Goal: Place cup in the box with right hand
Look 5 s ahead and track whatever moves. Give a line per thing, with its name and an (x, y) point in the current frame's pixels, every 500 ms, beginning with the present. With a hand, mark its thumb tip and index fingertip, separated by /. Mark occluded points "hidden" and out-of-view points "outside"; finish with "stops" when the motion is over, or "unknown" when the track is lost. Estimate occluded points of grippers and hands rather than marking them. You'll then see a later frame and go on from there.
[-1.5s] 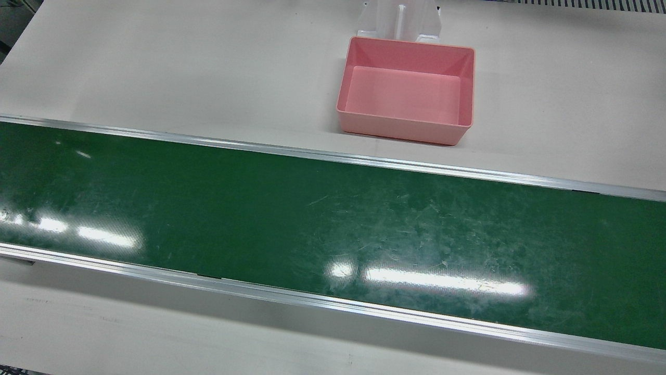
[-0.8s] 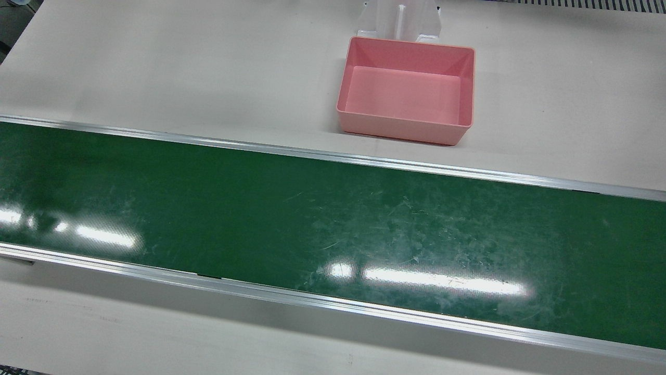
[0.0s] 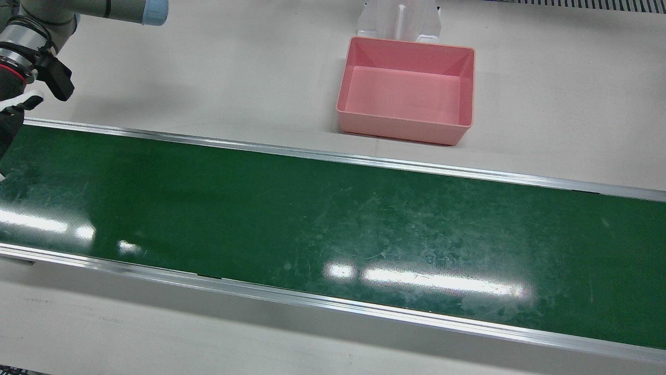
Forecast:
light blue plastic cup: hidden hidden hidden hidden hidden hidden hidden hidden (662, 266) (655, 263) (648, 260)
five-fingered robot hand: (42, 99)/(3, 178) (111, 115)/(70, 192) (181, 132)/(136, 207) (192, 143)/(146, 218) (189, 150)/(145, 226) (179, 155)/(138, 230) (166, 158)/(126, 231) (158, 153)/(114, 227) (161, 147)/(117, 222) (166, 143)/(123, 219) (170, 139)/(129, 215)

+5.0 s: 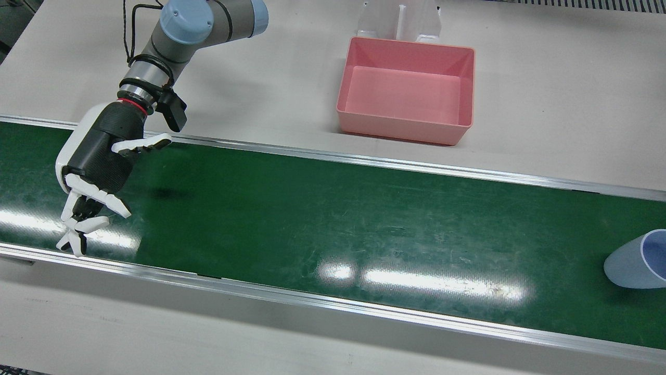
light blue plastic cup: (647, 259) (624, 256) (601, 252) (577, 249) (552, 245) (528, 242) (504, 238) (480, 235) (458, 232) (435, 228) (411, 225)
five-fingered robot hand: (171, 139)/(129, 215) (170, 137)/(128, 213) (169, 135)/(127, 212) (164, 137)/(122, 213) (157, 141)/(114, 216) (159, 145)/(117, 219) (167, 148)/(128, 222) (174, 151)/(138, 224) (176, 153)/(140, 225) stops

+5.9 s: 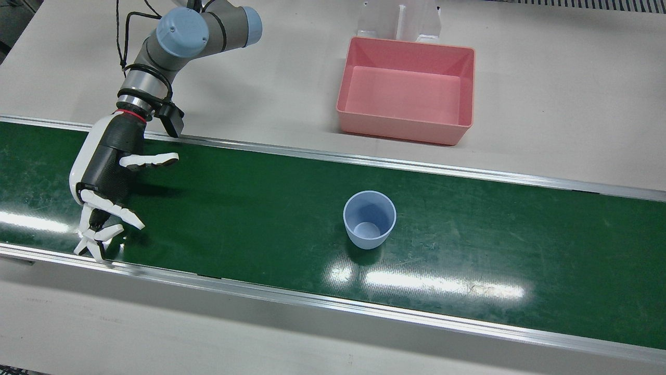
light blue plastic cup: (369, 219) (347, 216) (325, 213) (303, 211) (281, 208) (259, 205) (239, 203) (218, 200) (200, 198) (182, 196) (173, 194)
five-fingered robot hand: (178, 157)/(143, 227) (179, 157)/(144, 227) (181, 160)/(147, 226) (189, 182)/(154, 220) (190, 177)/(154, 221) (187, 162)/(152, 225) (190, 164)/(155, 224) (192, 166)/(157, 224) (193, 165)/(158, 223) (193, 165)/(159, 222) (189, 166)/(150, 217)

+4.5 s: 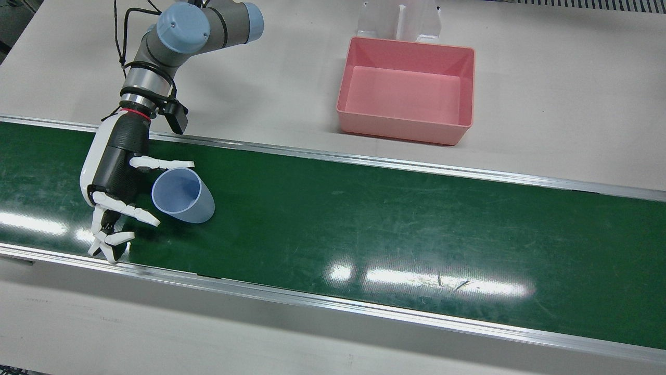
light blue plastic cup: (183, 196) (174, 194) (164, 192) (155, 191) (171, 145) (190, 96) (260, 61) (332, 39) (368, 42) (375, 41) (378, 29)
five-fingered robot hand: (194, 165)/(159, 223) (189, 166)/(151, 217) (185, 167)/(142, 212) (181, 168)/(134, 207) (187, 113)/(156, 152) (193, 55)/(180, 95) (256, 24)/(268, 56) (325, 10)/(352, 34) (362, 18)/(390, 40) (370, 16)/(396, 48) (376, 1)/(396, 48)

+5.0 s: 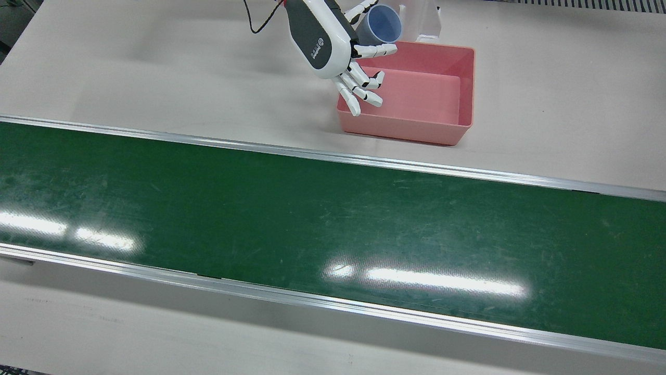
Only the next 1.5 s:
light blue plastic cup: (378, 28) (373, 78) (384, 91) (391, 94)
five-fingered robot hand: (377, 0)/(396, 48) (370, 0)/(393, 48) (326, 0)/(354, 40) (297, 0)/(327, 34)

